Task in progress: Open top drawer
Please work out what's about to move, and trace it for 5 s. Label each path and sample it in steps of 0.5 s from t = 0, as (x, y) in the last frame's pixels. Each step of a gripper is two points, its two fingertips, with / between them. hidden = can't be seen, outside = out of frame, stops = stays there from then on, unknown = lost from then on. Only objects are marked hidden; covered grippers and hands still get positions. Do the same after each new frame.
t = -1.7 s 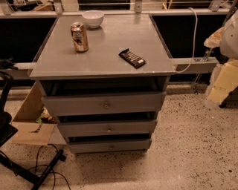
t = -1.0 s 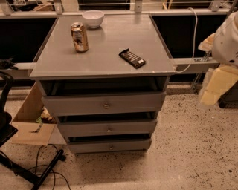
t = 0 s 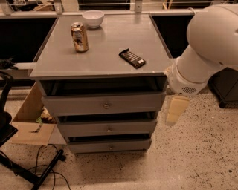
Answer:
gray wooden drawer: (105, 82) (105, 82) (105, 82) (105, 82) (105, 82) (105, 82) (105, 83) (105, 85) (105, 86) stops
robot gripper with yellow fingers: (170, 124)/(165, 73) (165, 125)/(160, 77) (159, 124)/(155, 81) (152, 123)/(149, 85) (145, 122)/(143, 89) (141, 121)/(140, 95) (141, 116)/(141, 105) (142, 111)/(142, 106) (142, 109)/(142, 106) (143, 111)/(143, 107) (143, 112)/(143, 108)

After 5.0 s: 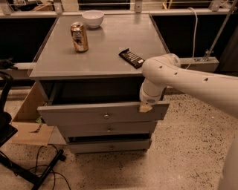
gray wooden drawer: (105, 88) (105, 91) (105, 93) (104, 94) (104, 95) (104, 97) (104, 99) (105, 100) (105, 102) stops
robot gripper with yellow fingers: (143, 112)/(143, 108) (145, 115)/(145, 111) (146, 118)/(146, 114) (147, 119)/(147, 115) (148, 121)/(148, 117) (149, 124)/(149, 119) (151, 126)/(151, 122) (152, 128)/(152, 123) (153, 130)/(153, 125) (153, 132)/(153, 128) (153, 133)/(153, 128)

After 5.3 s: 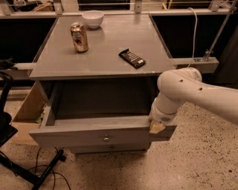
gray wooden drawer: (104, 104) (104, 105) (104, 107) (104, 109) (104, 115) (104, 121) (104, 122) stops
robot gripper with yellow fingers: (153, 133)/(153, 128) (155, 143)/(152, 119) (156, 150)/(153, 121) (158, 154)/(155, 129) (159, 151)/(158, 145) (161, 159)/(161, 153) (163, 161)/(162, 156) (164, 163)/(163, 157) (164, 163)/(164, 158) (165, 166)/(163, 156) (165, 174)/(163, 151)

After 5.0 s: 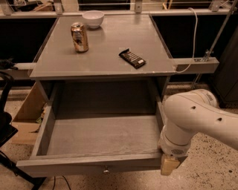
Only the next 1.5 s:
robot gripper with yellow fingers: (165, 174)/(163, 151) (170, 186)/(164, 140) (176, 176)/(168, 128) (180, 166)/(172, 118)

